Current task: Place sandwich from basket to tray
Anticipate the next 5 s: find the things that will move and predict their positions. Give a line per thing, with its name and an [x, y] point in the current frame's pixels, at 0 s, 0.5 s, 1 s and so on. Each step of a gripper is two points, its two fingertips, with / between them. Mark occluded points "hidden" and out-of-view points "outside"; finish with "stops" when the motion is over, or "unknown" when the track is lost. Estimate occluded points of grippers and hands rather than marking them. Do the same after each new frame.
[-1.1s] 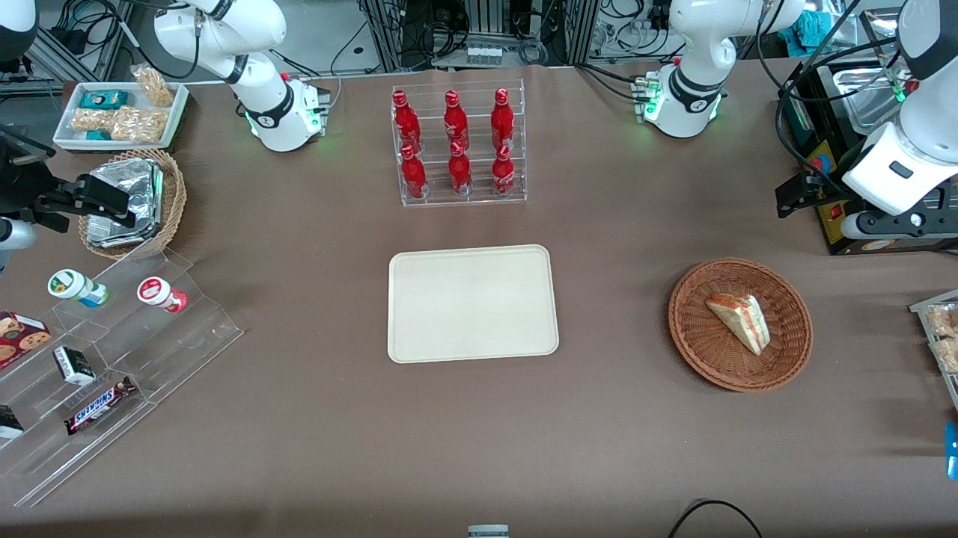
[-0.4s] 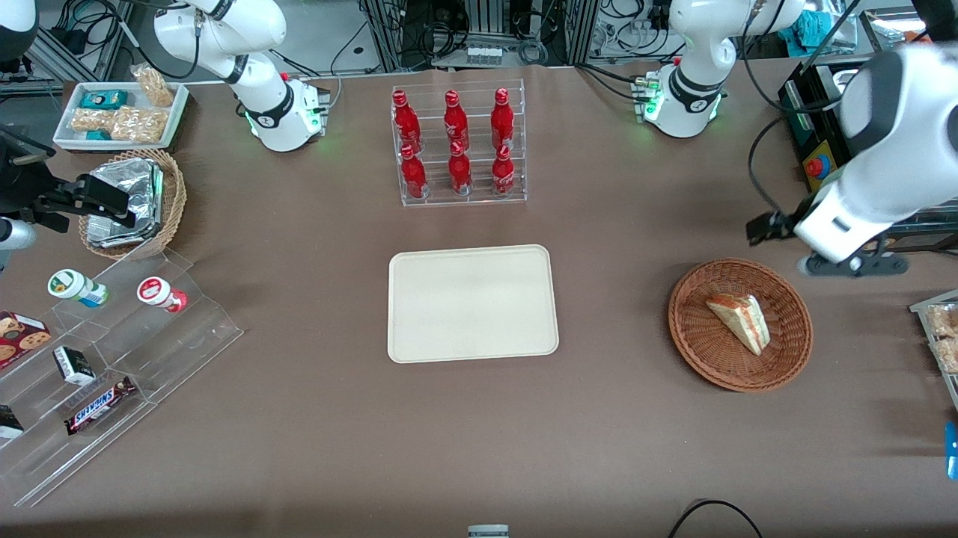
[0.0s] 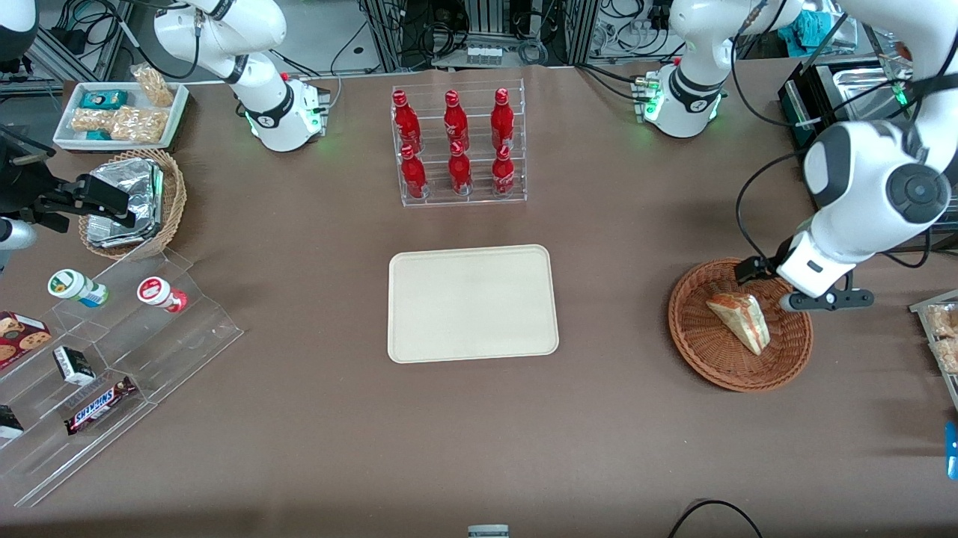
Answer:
triangular sandwich: [741, 321] [741, 321] [741, 321] [740, 324] [691, 313] [569, 306] [490, 300] [469, 302] stops
gripper: [741, 282]/[787, 279] [739, 303]/[774, 284] [732, 321]/[757, 293] [732, 318]/[741, 308] [693, 300]/[699, 297] [560, 280]/[567, 280] [478, 282]/[484, 281] [465, 288]/[471, 287] [446, 286]/[479, 281] [505, 275]/[548, 263] [618, 266]/[664, 260]

